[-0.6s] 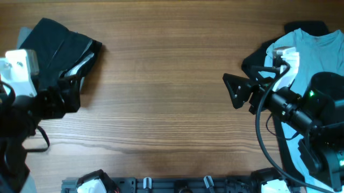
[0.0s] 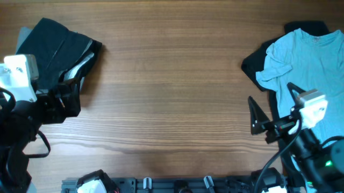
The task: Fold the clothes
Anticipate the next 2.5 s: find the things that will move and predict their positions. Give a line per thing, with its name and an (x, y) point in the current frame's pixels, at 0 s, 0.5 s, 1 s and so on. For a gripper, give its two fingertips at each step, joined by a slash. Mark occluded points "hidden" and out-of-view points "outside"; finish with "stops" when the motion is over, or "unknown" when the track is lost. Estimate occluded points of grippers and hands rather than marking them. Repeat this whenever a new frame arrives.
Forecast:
robot's left gripper: (38, 83)/(78, 80) (38, 83)/(78, 80) (43, 82)/(83, 81) (68, 102)/(104, 105) (90, 102)/(119, 105) (90, 101)/(118, 104)
robot's right gripper: (247, 100)/(285, 87) (229, 104)/(256, 98) stops

